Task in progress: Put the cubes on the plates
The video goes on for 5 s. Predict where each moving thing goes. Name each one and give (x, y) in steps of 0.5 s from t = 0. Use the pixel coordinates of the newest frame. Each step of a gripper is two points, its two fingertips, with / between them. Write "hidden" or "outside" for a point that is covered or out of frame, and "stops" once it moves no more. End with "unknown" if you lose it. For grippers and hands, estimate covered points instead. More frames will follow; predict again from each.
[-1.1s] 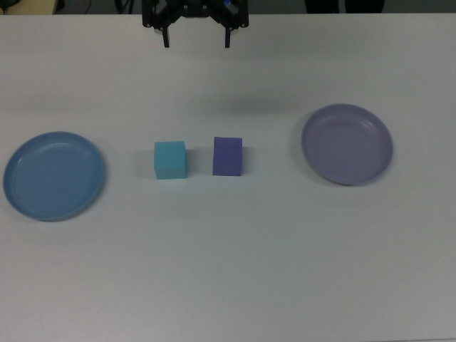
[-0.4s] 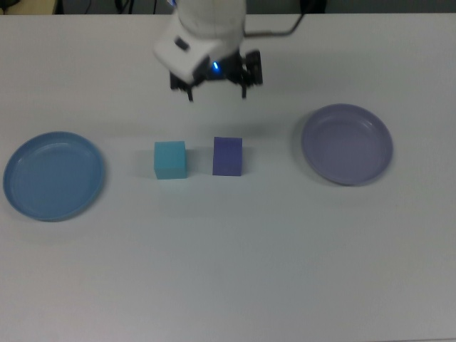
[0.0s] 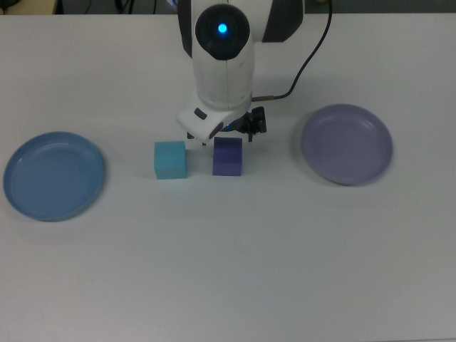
purple cube: (227, 156) (227, 156) (222, 157) (274, 135) (343, 123) (348, 137) (343, 145) stops
gripper: (208, 142)/(249, 139) (201, 152)/(241, 151) (209, 153)/(237, 153) (262, 123)/(290, 121) (333, 118)/(358, 113) (334, 130)/(365, 122) (320, 114)/(361, 108) (166, 130)/(212, 133) (151, 140)/(193, 132) (146, 150)/(187, 142) (136, 153)/(177, 152)

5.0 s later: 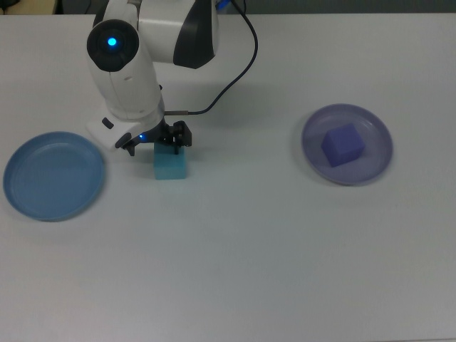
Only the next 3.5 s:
teal cube: (170, 160) (171, 161) (175, 162) (137, 160) (69, 157) (53, 180) (49, 181) (48, 182)
gripper: (136, 153)/(177, 152) (142, 152)/(184, 151) (160, 160)/(199, 160) (126, 152)/(155, 155) (58, 154)/(87, 156) (38, 175)/(70, 177) (39, 154)/(86, 158) (130, 91)/(180, 104)

